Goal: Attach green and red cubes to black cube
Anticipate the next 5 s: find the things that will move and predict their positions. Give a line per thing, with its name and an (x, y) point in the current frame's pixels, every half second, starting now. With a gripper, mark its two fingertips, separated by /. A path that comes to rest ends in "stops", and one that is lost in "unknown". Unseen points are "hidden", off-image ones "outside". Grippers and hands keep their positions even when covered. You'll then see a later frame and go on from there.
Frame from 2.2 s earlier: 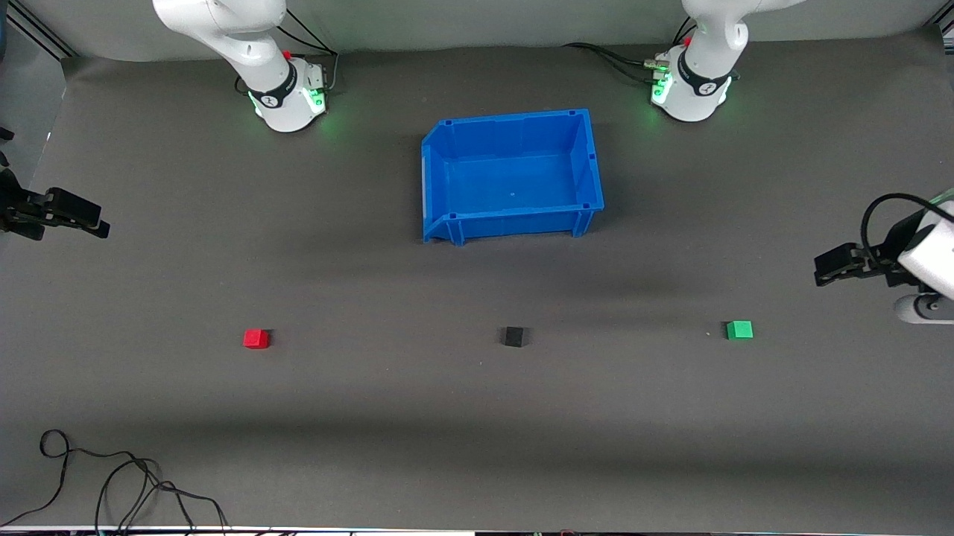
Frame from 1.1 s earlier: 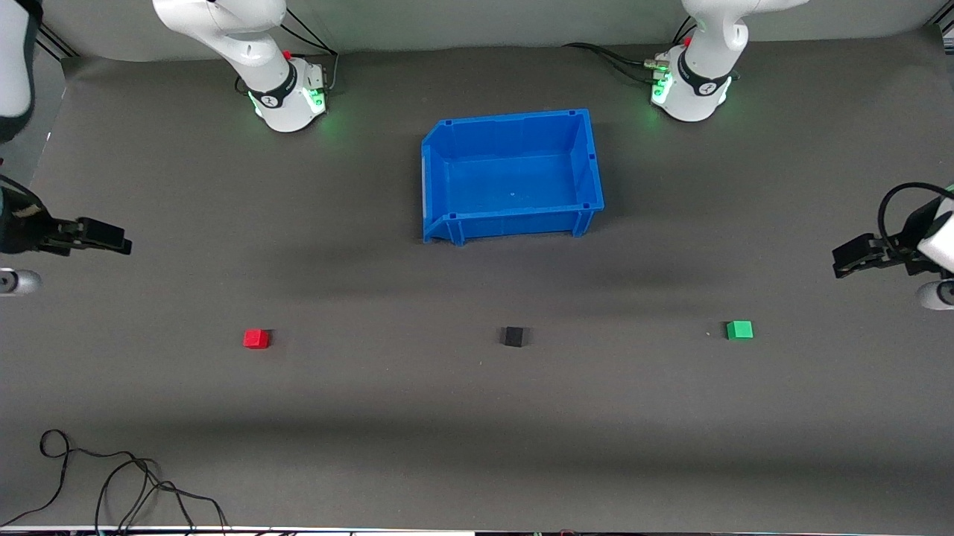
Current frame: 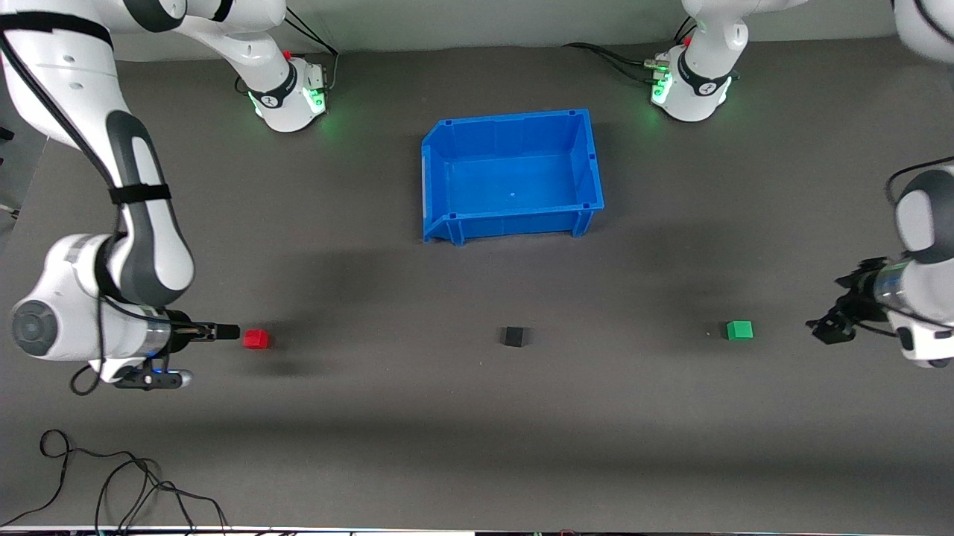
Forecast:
red cube: (256, 338) (256, 338) (256, 338) (256, 338) (256, 338) (258, 339) (269, 342) (299, 345) (364, 335) (425, 320) (461, 315)
green cube: (739, 331) (739, 331) (739, 331) (739, 331) (739, 331) (740, 331) (745, 332) (738, 332) (682, 332) (611, 334) (562, 338)
robot's left gripper: (811, 326)/(837, 286) (761, 354)/(763, 310) (750, 353)/(743, 313) (753, 347)/(747, 308) (753, 346)/(748, 309) (748, 340)/(744, 315) (749, 338)/(747, 321) (756, 341)/(754, 324) (700, 342)/(701, 324) (610, 342)/(612, 325) (564, 347)/(566, 330)
robot's right gripper: (197, 333)/(237, 333) (219, 339)/(257, 340) (240, 341)/(277, 342) (234, 342)/(271, 345) (236, 342)/(272, 345) (245, 343)/(268, 345) (250, 346)/(265, 349) (298, 343)/(306, 355) (364, 337)/(366, 355) (428, 312)/(428, 329) (458, 307)/(456, 324)

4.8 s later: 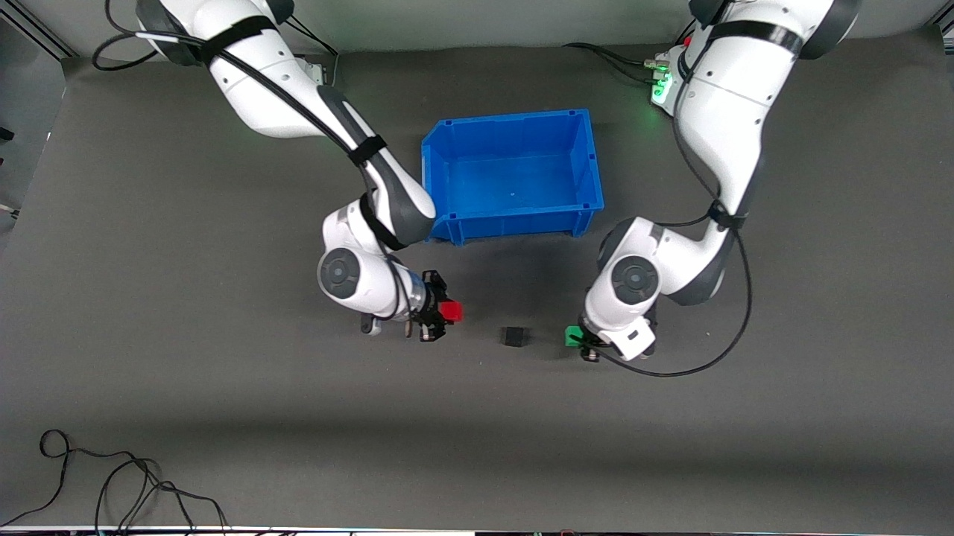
red cube: (450, 311) (471, 319) (478, 332) (487, 341) (494, 338) stops
green cube: (575, 337) (548, 340) (542, 344) (536, 343) stops
robot's left gripper: (584, 347)/(585, 330) (555, 351)/(557, 335) (552, 356)/(552, 340) (544, 353)/(545, 336) (543, 359)/(545, 327) (581, 380)/(582, 338) (704, 369)/(719, 324) (784, 330)/(831, 305) (803, 284)/(864, 274) (806, 258)/(868, 255) (838, 248)/(899, 248)
robot's right gripper: (449, 305)/(448, 322) (472, 313)/(469, 329) (480, 325)/(475, 341) (488, 335)/(484, 351) (495, 330)/(492, 346) (495, 330)/(492, 346) (494, 311)/(491, 350) (452, 273)/(463, 318) (287, 228)/(317, 273) (119, 194)/(163, 225) (84, 222)/(136, 234)

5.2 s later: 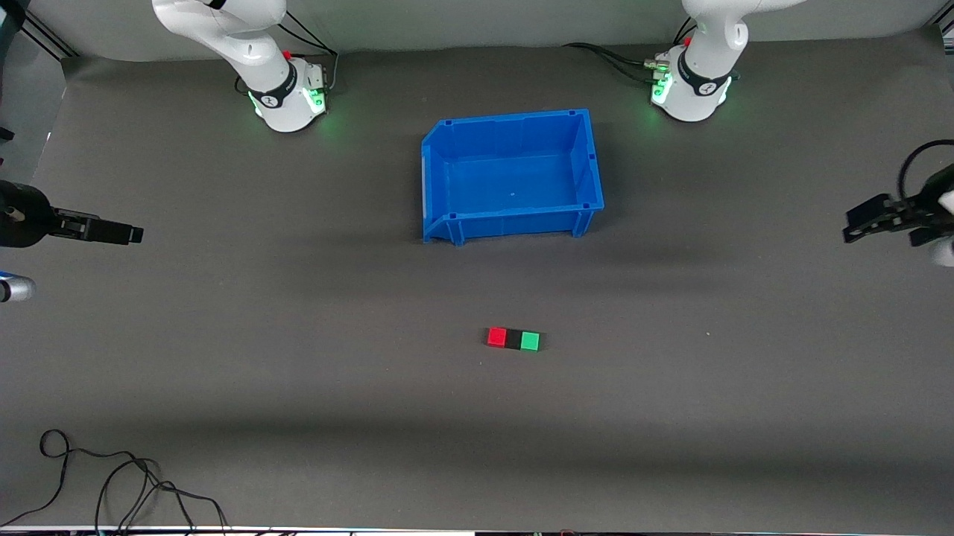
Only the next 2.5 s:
robot's left gripper: (849, 237)/(911, 240) (848, 234)/(913, 237) (844, 229)/(911, 231) (838, 223)/(906, 226) (823, 226)/(890, 228) (813, 227)/(880, 227)

